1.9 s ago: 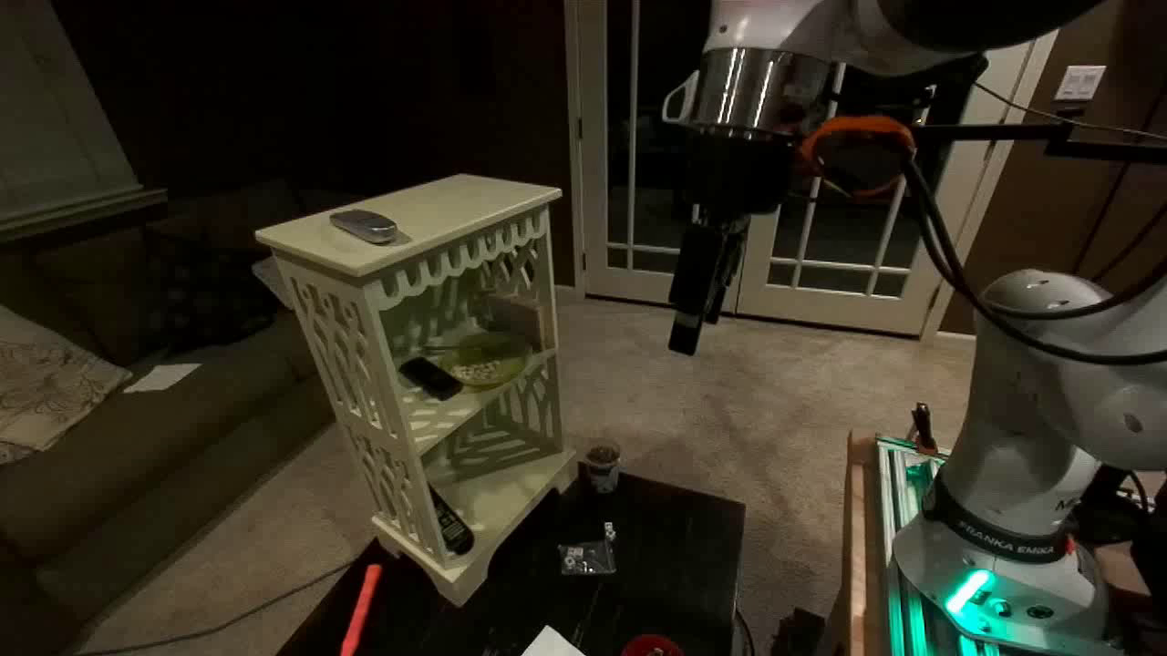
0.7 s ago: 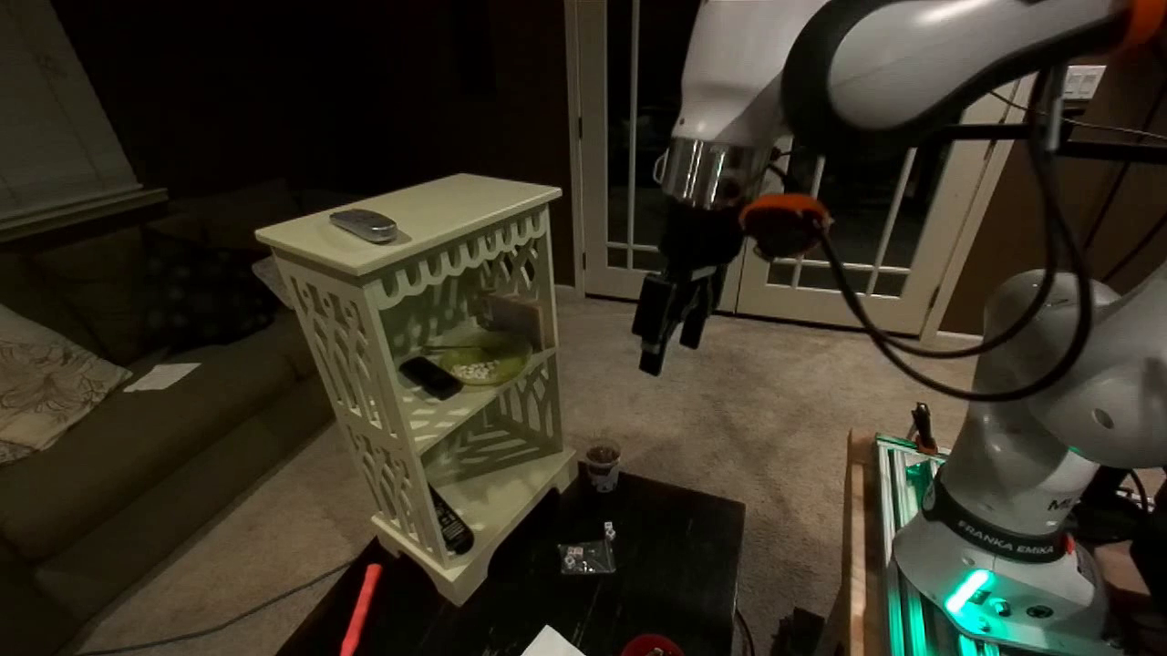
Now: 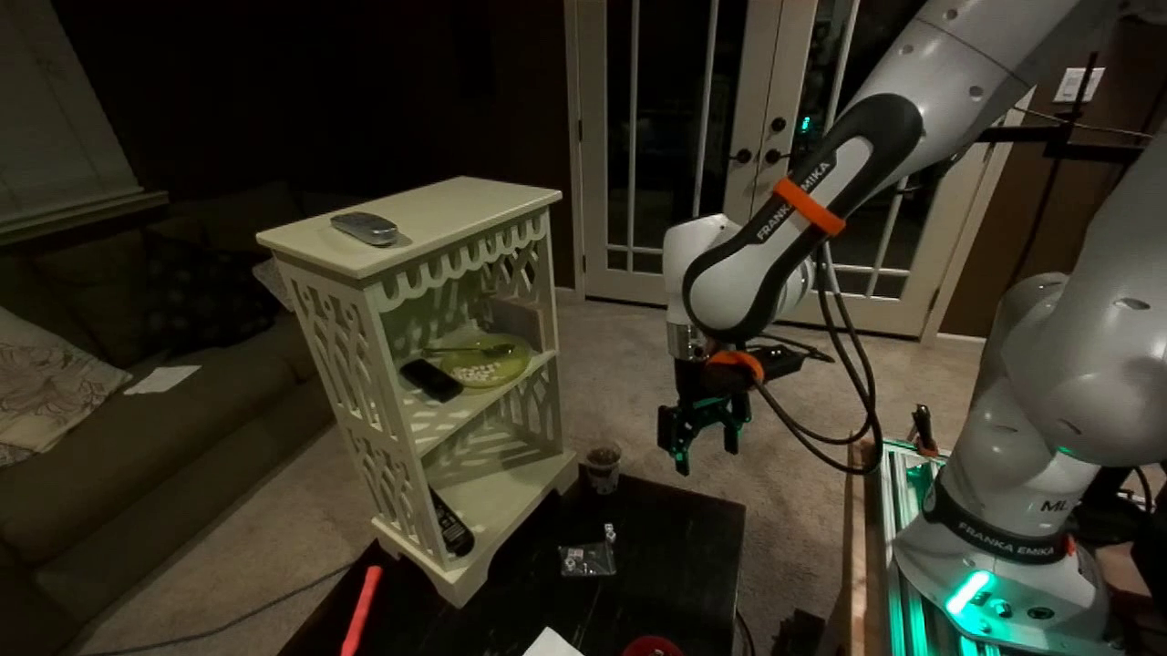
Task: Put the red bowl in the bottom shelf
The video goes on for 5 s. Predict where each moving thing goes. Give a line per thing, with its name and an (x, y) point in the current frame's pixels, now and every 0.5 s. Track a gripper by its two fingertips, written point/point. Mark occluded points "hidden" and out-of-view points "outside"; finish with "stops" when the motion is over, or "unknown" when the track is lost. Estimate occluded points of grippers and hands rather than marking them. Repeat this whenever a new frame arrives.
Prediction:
red bowl: (651, 654) (651, 654) (651, 654) (651, 654) (651, 654) (651, 654) (649, 654) (647, 654) (644, 654) (631, 653) (613, 643)
gripper: (729, 448)/(684, 468) (729, 457)/(688, 479) (741, 515)/(716, 548) (722, 549)/(701, 584) (678, 578)/(670, 619) (668, 611)/(661, 653) (651, 600)/(641, 641) (649, 605)/(640, 639) (650, 621)/(645, 642) (645, 638)/(645, 639) (623, 633)/(622, 634)

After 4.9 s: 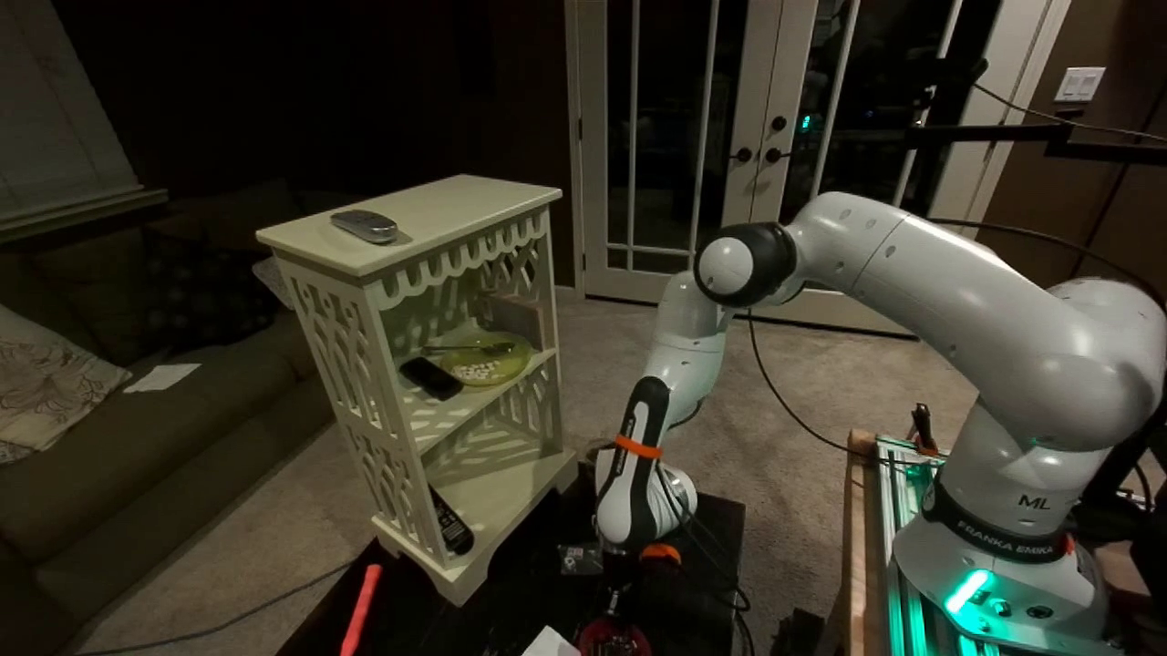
red bowl: (613, 647) (614, 633) (580, 603) (563, 592) (573, 612) (547, 591) (509, 541) (510, 503) (498, 487) stops
gripper: (629, 640)/(628, 641) (629, 628)/(628, 629) (584, 594)/(583, 595) (585, 586)/(583, 587) (602, 610)/(601, 610) (571, 601)/(570, 601) (529, 551)/(527, 550) (535, 528)/(534, 527) (514, 505)/(513, 503) (507, 499)/(506, 498) (518, 501)/(517, 500)

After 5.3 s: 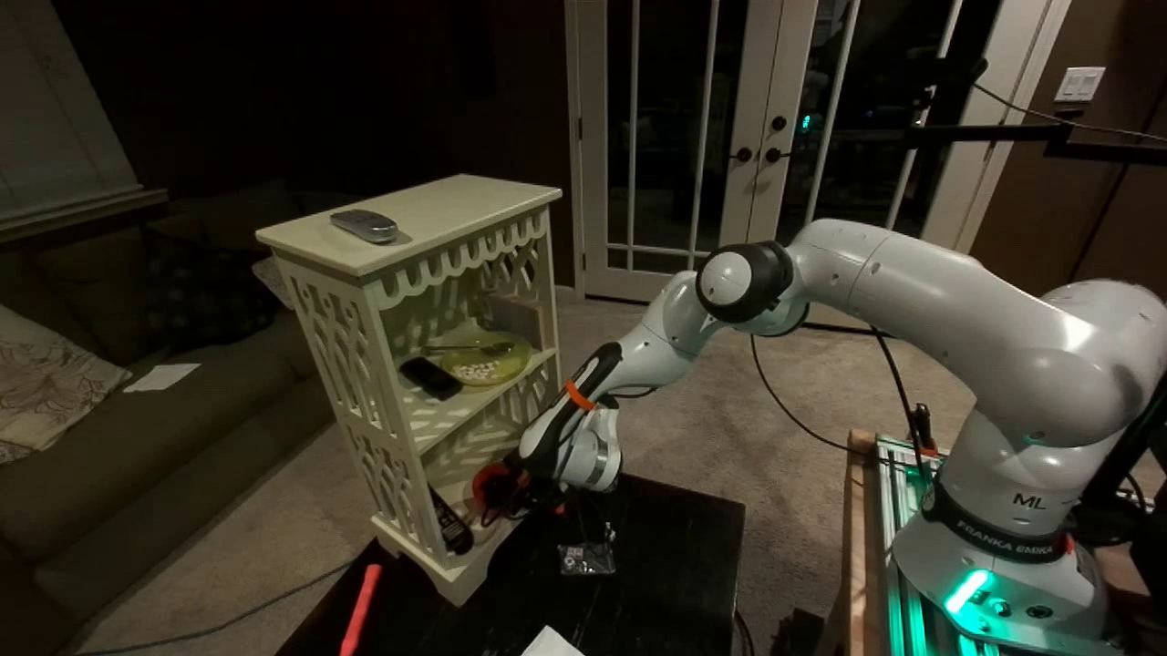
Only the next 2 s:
gripper: (517, 510)/(516, 509) (510, 517)/(500, 506) (520, 513)/(493, 490) (544, 515)/(510, 497) (578, 525)/(543, 522)

